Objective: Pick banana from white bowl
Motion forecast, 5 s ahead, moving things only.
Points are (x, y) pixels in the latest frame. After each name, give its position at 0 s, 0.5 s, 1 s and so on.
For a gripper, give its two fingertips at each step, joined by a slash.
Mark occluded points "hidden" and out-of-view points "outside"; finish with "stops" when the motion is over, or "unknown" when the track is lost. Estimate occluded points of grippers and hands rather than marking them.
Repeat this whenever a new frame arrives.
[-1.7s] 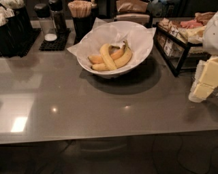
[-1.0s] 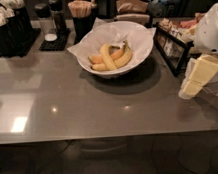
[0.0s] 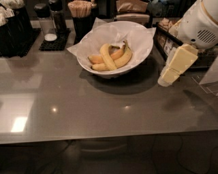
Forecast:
cream robot gripper: (163, 84)/(161, 81) (150, 78)/(149, 75) (138, 74)/(137, 70) (126, 70)/(125, 67) (117, 68)/(116, 65) (110, 67)/(110, 63) (103, 65)/(103, 62) (103, 66)/(103, 62) (102, 63)/(103, 59) (97, 67)/(99, 63) (95, 69)/(98, 63)

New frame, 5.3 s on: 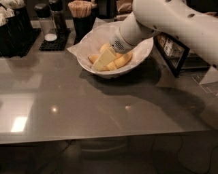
yellow banana: (107, 56) (107, 56) (107, 56) (107, 56) (107, 56) (107, 56) (107, 56) (107, 56) (107, 55) (107, 52) (107, 48)
cream robot gripper: (94, 70)/(99, 63) (95, 69)/(103, 60) (95, 69)/(107, 58) (98, 64)/(110, 56) (97, 65)/(110, 56) (99, 67)/(111, 57) (100, 69)/(112, 59) (101, 70)/(112, 61) (105, 66)/(113, 59) (107, 61)/(114, 54) (108, 56)/(114, 48)

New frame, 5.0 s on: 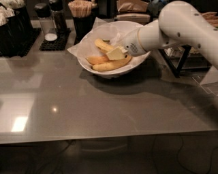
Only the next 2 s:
yellow banana: (107, 48) (117, 43) (126, 41) (127, 41) (122, 45)
cream robot gripper: (108, 56)/(114, 48) (121, 52)/(127, 43) (132, 51)/(137, 40) (134, 51)/(139, 40) (129, 54)/(135, 44)

